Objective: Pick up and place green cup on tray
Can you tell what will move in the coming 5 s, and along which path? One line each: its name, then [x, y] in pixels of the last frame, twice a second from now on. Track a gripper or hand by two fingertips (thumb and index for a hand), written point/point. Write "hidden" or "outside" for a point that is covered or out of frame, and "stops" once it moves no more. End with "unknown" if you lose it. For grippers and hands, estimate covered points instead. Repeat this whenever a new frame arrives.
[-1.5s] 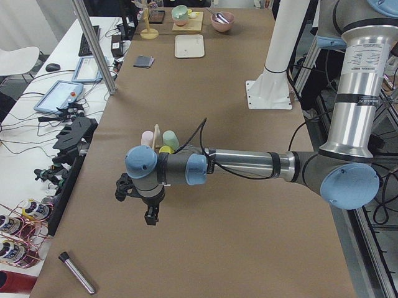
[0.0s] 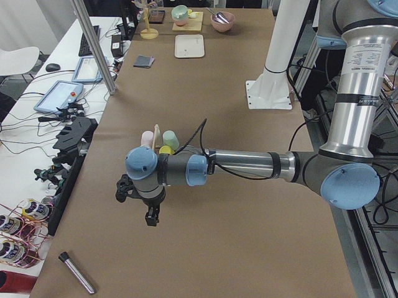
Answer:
robot's left gripper: [157, 221]/[162, 198] [159, 223]/[164, 200] [159, 222]/[164, 199] [155, 212]/[161, 189] [158, 175]/[168, 156] [166, 138]/[181, 125] [168, 119]/[187, 117] [164, 111]/[183, 120] [174, 108]/[188, 121] [182, 117]/[192, 131] [181, 126]/[190, 139]
robot's right gripper: [202, 4]/outside [201, 4]/outside [198, 9]/[199, 4] [195, 18]/[196, 12] [192, 25]/[194, 19] [191, 30]/[193, 24] [190, 32]/[192, 27] [191, 33]/[192, 29] [192, 35]/[193, 31] stops

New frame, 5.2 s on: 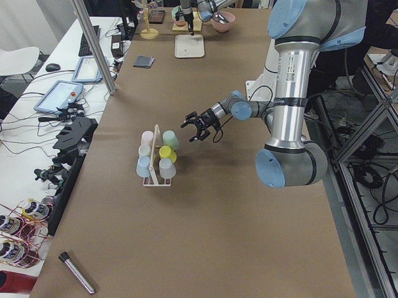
cream rectangular tray: [189, 46] [189, 46] [189, 46] [189, 46] [189, 46] [188, 46] [187, 45] [183, 43] [180, 40] [178, 44] [177, 54]
person's hand: outside outside [391, 63]/[388, 68] [393, 62]/[390, 67] [395, 61]/[392, 65] [387, 74]/[384, 78] [374, 94]/[371, 99] [373, 90]/[370, 95] [371, 84]/[369, 89] outside outside
robot's left gripper: [181, 129]/[189, 141] [177, 132]/[184, 144] [175, 136]/[182, 148] [174, 136]/[181, 148] [172, 135]/[179, 146] [171, 135]/[177, 147] [169, 133]/[175, 145] stops
robot's right gripper: [194, 35]/[194, 34] [194, 36]/[194, 34] [194, 36]/[194, 34] [194, 36]/[195, 34] [194, 36]/[195, 34] [194, 36]/[194, 35] [194, 35]/[194, 35] [193, 34]/[193, 34] [190, 30]/[190, 30] [188, 26]/[188, 26] [185, 36]/[185, 36]

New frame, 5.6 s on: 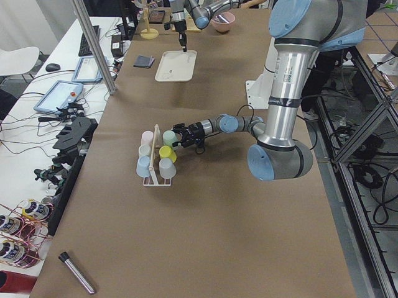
green cup: [170, 140] [170, 139] [169, 138] [169, 135] [169, 130] [169, 121] [170, 101] [172, 94] [176, 85] [178, 83] [181, 82]
cream rectangular tray: [176, 66] [178, 80] [181, 94] [182, 98] [184, 99] [185, 101] stops
robot's left gripper: [167, 134]/[172, 145] [167, 135]/[172, 145] [166, 136]/[170, 144] [166, 133]/[170, 141] [166, 126]/[170, 135] [167, 112]/[171, 122] [166, 95]/[169, 109] [167, 90]/[172, 101] [170, 84]/[178, 87] [174, 78]/[184, 77] [179, 78]/[189, 76]
robot's right gripper: [187, 53]/[187, 52] [187, 65]/[187, 65] [189, 77]/[189, 77] [191, 81]/[192, 81] [193, 83]/[193, 83] [193, 83]/[194, 81] [184, 70]/[187, 66] [181, 49]/[184, 47] [189, 34]/[190, 33] [189, 25]/[190, 23] [190, 16]/[189, 12]

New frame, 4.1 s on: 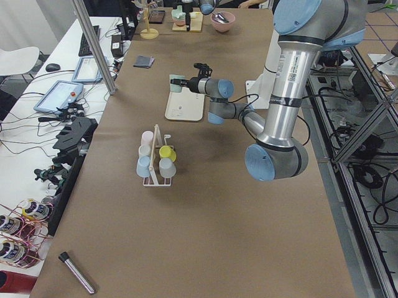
green cup: [177, 83] [179, 83] [181, 82] [183, 82] [183, 87] [183, 93] [184, 94] stops
robot's left gripper: [171, 82]/[180, 84] [176, 78]/[185, 76] [179, 80]/[189, 77] [179, 88]/[188, 84] [178, 93]/[187, 89] [179, 94]/[188, 91] [179, 95]/[188, 92] [179, 95]/[188, 91] [179, 94]/[190, 90] [180, 87]/[192, 82] [165, 69]/[177, 64]
robot's right gripper: [189, 32]/[190, 30] [189, 23]/[189, 21] [191, 14]/[190, 9] [196, 12]/[195, 8] stops

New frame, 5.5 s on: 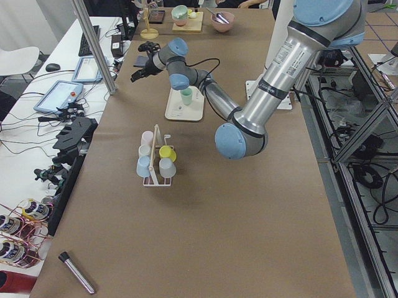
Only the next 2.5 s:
robot's left gripper: [133, 80]/[146, 76] [113, 132]/[123, 120] [124, 189]/[130, 168] [159, 212]/[160, 190] [172, 216]/[173, 193] [176, 218]/[177, 195]

